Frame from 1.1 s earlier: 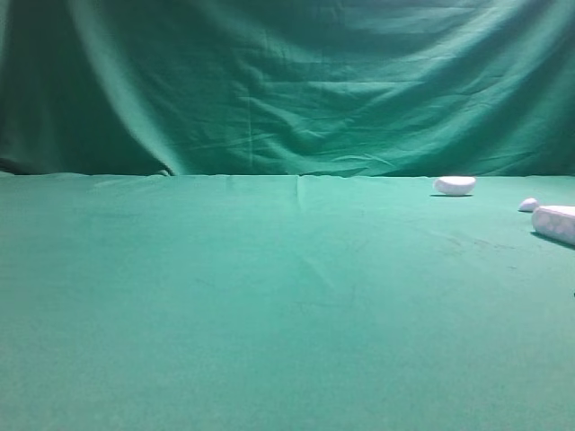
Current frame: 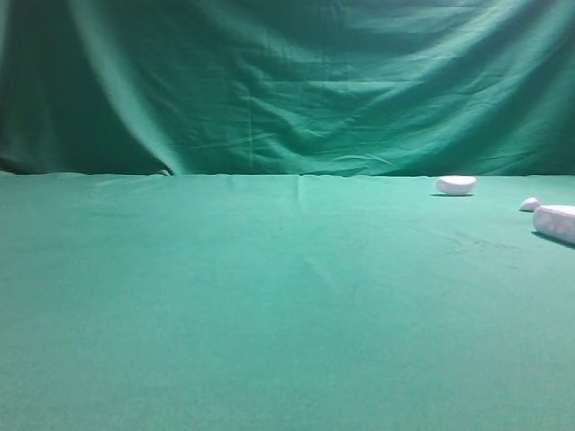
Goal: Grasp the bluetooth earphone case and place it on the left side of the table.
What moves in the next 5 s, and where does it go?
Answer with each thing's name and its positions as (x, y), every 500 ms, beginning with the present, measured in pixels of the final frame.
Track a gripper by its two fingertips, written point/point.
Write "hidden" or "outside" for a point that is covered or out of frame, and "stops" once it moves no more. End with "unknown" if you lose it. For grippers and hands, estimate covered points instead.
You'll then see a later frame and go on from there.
white earphone case: (559, 224) (559, 224) (559, 224) (559, 224) (559, 224) (559, 224) (559, 208) (548, 187) (288, 160) (75, 144) (56, 174)
black robot gripper: outside outside outside outside (563, 171)/(573, 171) (524, 210)/(573, 210) (523, 213)/(573, 212) (516, 198)/(565, 196) (253, 171)/(312, 168) (43, 149)/(110, 145) outside

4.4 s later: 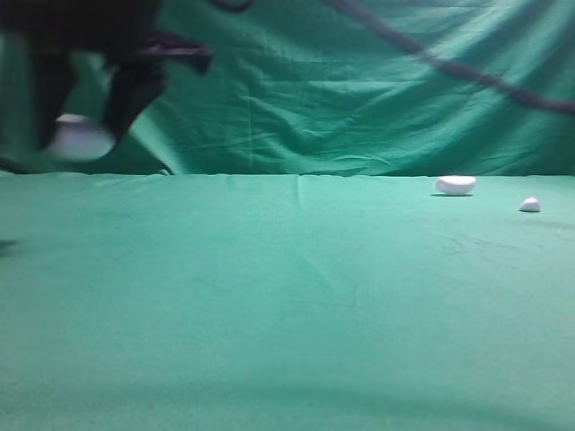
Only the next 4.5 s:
white earphone case: (79, 138) (60, 168) (40, 197) (21, 227) stops

